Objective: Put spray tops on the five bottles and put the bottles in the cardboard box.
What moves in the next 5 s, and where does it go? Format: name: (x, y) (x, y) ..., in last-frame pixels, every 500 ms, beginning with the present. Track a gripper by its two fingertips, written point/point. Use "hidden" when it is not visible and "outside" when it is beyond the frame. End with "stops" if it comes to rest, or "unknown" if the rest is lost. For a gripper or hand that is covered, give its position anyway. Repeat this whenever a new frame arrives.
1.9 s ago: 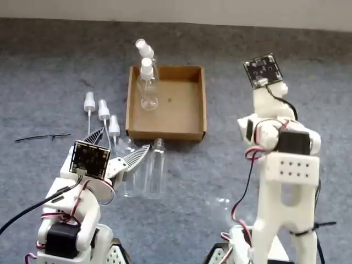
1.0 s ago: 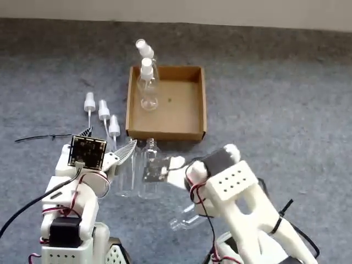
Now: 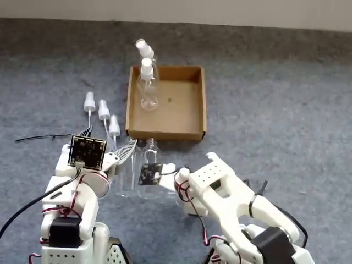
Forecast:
clear plastic bottle: (190, 197) (226, 170) (268, 163) (280, 162) (281, 161) (282, 157) (282, 154) (282, 154) hidden hidden (231, 157)
left gripper: (92, 127)/(137, 140) (92, 127)/(137, 140) (92, 127)/(137, 140) (92, 127)/(137, 140) (92, 127)/(137, 140) (92, 127)/(137, 140) (92, 127)/(137, 140) (90, 127)/(136, 139) (76, 128)/(121, 134) (50, 115)/(87, 114) (50, 93)/(75, 90)
right gripper: (193, 209)/(194, 190) (224, 181)/(234, 163) (260, 168)/(277, 157) (271, 164)/(290, 156) (270, 158)/(296, 149) (269, 154)/(296, 147) (269, 152)/(295, 146) (273, 140)/(294, 134) (264, 115)/(286, 109) (236, 127)/(262, 121) (214, 149)/(242, 144)

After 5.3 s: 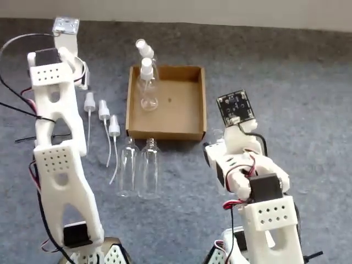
clear plastic bottle: (224, 162) (224, 163) (224, 163) (209, 143) (189, 141) (173, 145) (178, 146) (179, 146) (183, 144) (184, 143) (185, 142)
white spray top with tube: (89, 117) (88, 116) hidden (53, 96) (87, 78) (133, 62) (176, 75) (177, 93) (174, 109) (178, 116) (182, 121)
left gripper: (69, 91)/(89, 88) (83, 102)/(95, 100) (78, 95)/(90, 94) (54, 76)/(70, 73) (82, 54)/(105, 56) (127, 39)/(154, 45) (171, 51)/(195, 60) (173, 71)/(194, 80) (163, 88)/(184, 94) (160, 88)/(180, 92) (153, 88)/(174, 89)
right gripper: (206, 145)/(235, 142) (205, 147)/(234, 143) (205, 147)/(234, 143) (189, 130)/(218, 123) (168, 131)/(193, 120) (153, 138)/(173, 122) (159, 144)/(179, 124) (160, 145)/(181, 124) (164, 143)/(184, 122) (166, 137)/(188, 121) (168, 132)/(191, 120)

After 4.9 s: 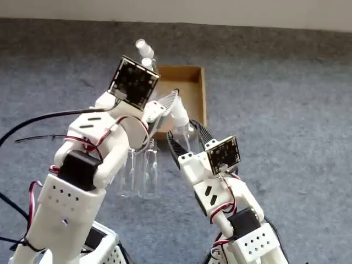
clear plastic bottle: (185, 142) (185, 142) (184, 137) (172, 115) (148, 105) (145, 115) (144, 122) (152, 122) (152, 118) (148, 124) (152, 113)
white spray top with tube: (181, 121) (182, 122) (180, 116) (166, 90) (137, 78) (134, 88) (134, 97) (144, 98) (144, 94) (144, 106) (151, 97)
left gripper: (157, 88)/(178, 90) (138, 86)/(158, 88) (114, 93)/(137, 94) (86, 126)/(118, 127) (103, 126)/(143, 137) (110, 127)/(149, 143) (115, 127)/(153, 147) (114, 125)/(152, 143) (113, 125)/(150, 141) (112, 126)/(150, 143) (103, 123)/(143, 135)
right gripper: (168, 132)/(191, 120) (168, 132)/(191, 120) (167, 127)/(190, 115) (154, 105)/(178, 94) (128, 94)/(152, 84) (125, 105)/(149, 94) (125, 114)/(149, 102) (135, 114)/(158, 103) (134, 110)/(158, 98) (130, 117)/(154, 105) (135, 102)/(160, 93)

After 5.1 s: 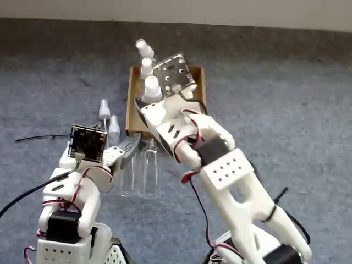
clear plastic bottle: (153, 110) (149, 111) (146, 110) (145, 108) (147, 108) stops
white spray top with tube: (153, 94) (147, 96) (143, 95) (140, 92) hidden hidden hidden hidden (148, 92) stops
left gripper: (101, 122)/(141, 133) (68, 115)/(107, 116) (55, 113)/(94, 110) (55, 113)/(94, 110) (55, 113)/(94, 110) (55, 113)/(94, 110) (55, 113)/(94, 110) (48, 112)/(87, 108) (37, 110)/(78, 104) stops
right gripper: (137, 98)/(162, 90) (134, 101)/(157, 92) (130, 101)/(155, 92) (127, 100)/(155, 90) (128, 100)/(160, 87) (130, 96)/(161, 83) (131, 91)/(162, 79) (132, 106)/(160, 92) (133, 152)/(159, 137) (138, 174)/(162, 161) (143, 180)/(162, 169)

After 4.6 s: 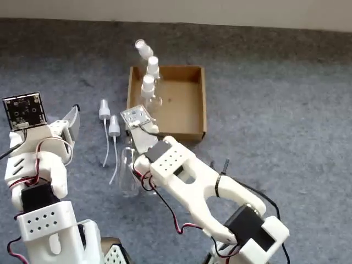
clear plastic bottle: (150, 169) (151, 169) (197, 165) (229, 159) (256, 153) (265, 145) (263, 142) (264, 138) (249, 136) (224, 137) (212, 141)
left gripper: (37, 110)/(78, 104) (37, 110)/(78, 104) (37, 110)/(78, 104) (40, 109)/(80, 104) (43, 109)/(83, 104) (44, 108)/(84, 104) (47, 108)/(87, 104) (50, 107)/(91, 104) (54, 105)/(90, 102) (60, 102)/(89, 99) (79, 103)/(103, 101)
right gripper: (139, 177)/(163, 164) (144, 180)/(162, 170) (190, 174)/(209, 166) (220, 167)/(241, 161) (247, 158)/(267, 156) (256, 149)/(279, 148) (253, 147)/(276, 145) (253, 140)/(275, 137) (236, 134)/(260, 130) (207, 132)/(235, 127) (195, 136)/(222, 130)

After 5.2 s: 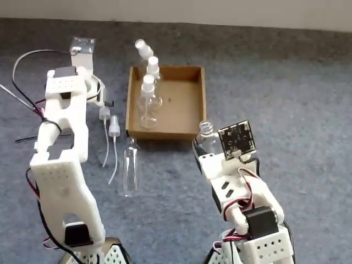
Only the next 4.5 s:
clear plastic bottle: (211, 144) (211, 144) (211, 144) (194, 146) (178, 148) (162, 151) (168, 148) (170, 147) (171, 147) (175, 147)
white spray top with tube: (106, 124) (97, 123) (91, 108) (109, 95) (126, 82) (143, 69) (157, 76) (159, 74) (176, 93) (174, 103)
left gripper: (91, 104)/(113, 103) (96, 107)/(108, 108) (89, 92)/(102, 92) (106, 76)/(123, 78) (122, 60)/(144, 65) (139, 43)/(164, 51) (152, 52)/(177, 58) (156, 49)/(179, 57) (176, 67)/(195, 76) (170, 84)/(187, 91)
right gripper: (194, 140)/(221, 133) (194, 140)/(221, 133) (194, 140)/(221, 133) (176, 142)/(202, 132) (159, 144)/(183, 131) (141, 146)/(164, 130) (148, 145)/(172, 130) (151, 145)/(175, 129) (154, 148)/(178, 129) (159, 150)/(180, 128)

